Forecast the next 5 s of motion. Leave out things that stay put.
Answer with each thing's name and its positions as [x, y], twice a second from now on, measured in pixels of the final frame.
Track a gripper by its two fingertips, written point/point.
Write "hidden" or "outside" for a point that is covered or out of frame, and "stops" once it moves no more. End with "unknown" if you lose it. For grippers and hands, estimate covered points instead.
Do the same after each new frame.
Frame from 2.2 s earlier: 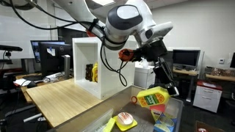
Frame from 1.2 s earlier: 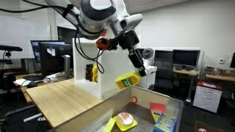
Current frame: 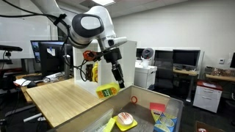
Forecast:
yellow orange juice bottle: [108, 91] [109, 92] [105, 98] [90, 101] [78, 104] stops
gripper: [123, 88]/[123, 86] [124, 89]/[124, 87] [124, 90]/[125, 86] [123, 89]/[125, 83] [115, 91]/[117, 85] [114, 90]/[112, 84] [106, 90]/[102, 85] [106, 90]/[101, 86] [100, 91]/[92, 89] [97, 92]/[85, 91] [96, 91]/[84, 91]

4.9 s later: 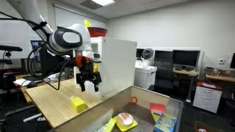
gripper: [96, 91]/[84, 91] [88, 91]/[75, 94] [82, 90]/[67, 94] [81, 90]/[67, 95] [81, 94]/[69, 99] [82, 97]/[70, 101] [72, 100]/[56, 101] [75, 99]/[59, 100] [80, 99]/[66, 104] [77, 99]/[61, 103] [78, 97]/[64, 103]

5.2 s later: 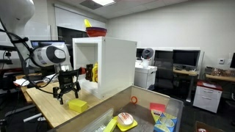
yellow orange juice bottle: [77, 105] [77, 105] [77, 105] [73, 105] [72, 102] [68, 96] [64, 93] [60, 90] [60, 92] [62, 95] [63, 97]
gripper: [77, 98]/[63, 104] [74, 101]/[61, 106] [70, 104]/[62, 107] [64, 103]/[58, 105] [64, 97]/[58, 98] [62, 89]/[56, 89] [58, 82]/[52, 82] [53, 80]/[47, 80] [56, 82]/[50, 82] [56, 84]/[51, 84] [57, 86]/[51, 86]

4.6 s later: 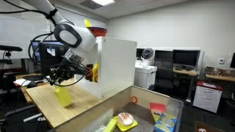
yellow orange juice bottle: [63, 96] [63, 97] [66, 98] [69, 98] stops
gripper: [57, 85]/[51, 85] [57, 87]/[52, 87] [61, 87]/[53, 87] [75, 85]/[60, 85] [79, 83]/[62, 84] [78, 81]/[61, 80] [77, 80]/[63, 77] [74, 81]/[65, 77] [61, 84]/[58, 80] [59, 89]/[55, 84] [69, 82]/[64, 79]

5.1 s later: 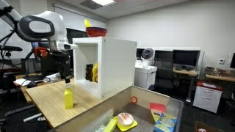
gripper: [68, 83]/[64, 79] [61, 88]/[58, 83] [62, 89]/[61, 84] [63, 89]/[63, 84] [65, 90]/[66, 87] [66, 90]/[67, 88] [66, 89]/[67, 87] [66, 88]/[68, 86] [65, 88]/[69, 85] [68, 88]/[70, 87] [69, 88]/[71, 87]

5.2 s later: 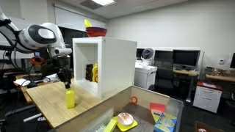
yellow orange juice bottle: [70, 97] [74, 94] [79, 90] [82, 83] [83, 79] [86, 77] [88, 78] [89, 79] [91, 80] stops
gripper: [69, 88]/[70, 87] [70, 87]/[71, 86] [75, 83]/[75, 83] [79, 75]/[79, 74] [80, 71]/[79, 71] [84, 70]/[83, 69] [87, 72]/[86, 71] [89, 72]/[87, 72] [90, 73]/[89, 73] stops

